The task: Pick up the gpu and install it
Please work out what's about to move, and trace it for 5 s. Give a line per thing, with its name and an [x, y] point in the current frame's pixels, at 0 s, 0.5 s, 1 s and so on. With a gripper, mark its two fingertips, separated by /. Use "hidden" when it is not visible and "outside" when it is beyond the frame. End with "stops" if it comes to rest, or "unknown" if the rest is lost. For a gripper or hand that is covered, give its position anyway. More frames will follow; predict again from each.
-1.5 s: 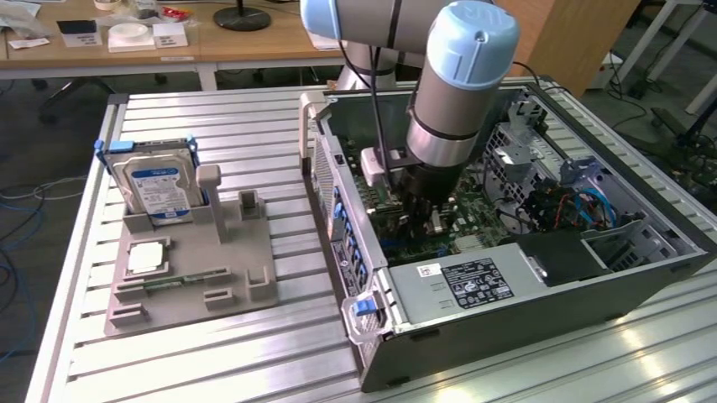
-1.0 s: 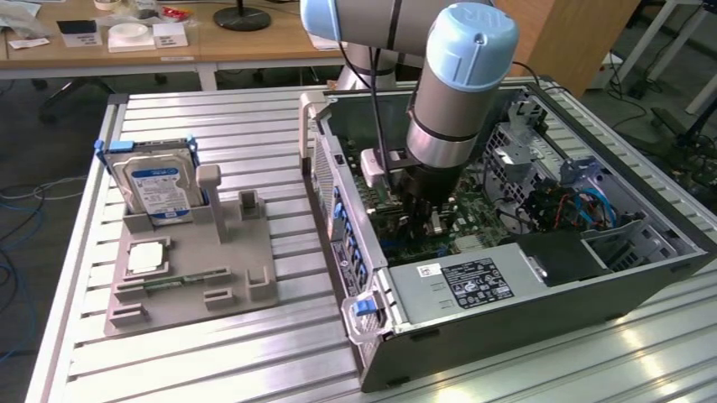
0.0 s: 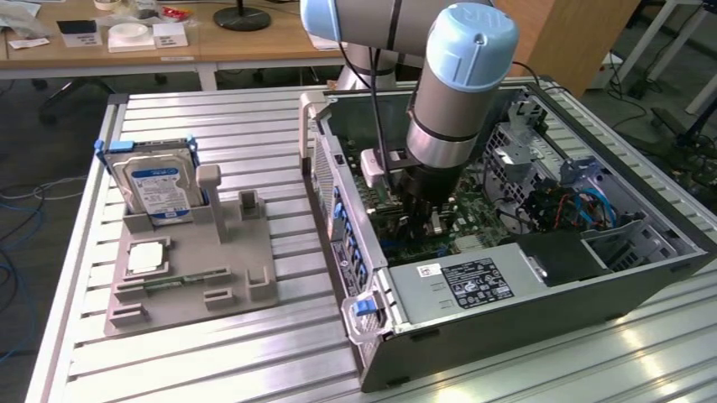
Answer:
black two-finger gripper: [416, 236]/[413, 231] [416, 236]/[413, 231] [415, 237]/[413, 231] [415, 238]/[412, 232] [414, 239]/[412, 232] [413, 240]/[411, 233] [416, 238]/[412, 229] [418, 236]/[413, 225] [420, 234]/[414, 221] [421, 228]/[416, 214] [423, 220]/[417, 207]

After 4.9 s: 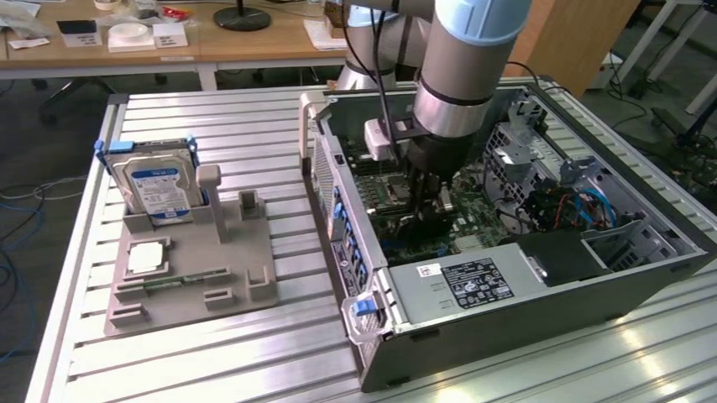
black two-finger gripper: [422, 222]/[417, 208] [424, 215]/[419, 201] [426, 210]/[420, 198] [425, 208]/[421, 200] [424, 206]/[422, 203] [423, 206]/[422, 204] [423, 206]/[422, 204] [421, 207]/[419, 205] [419, 210]/[418, 208] stops

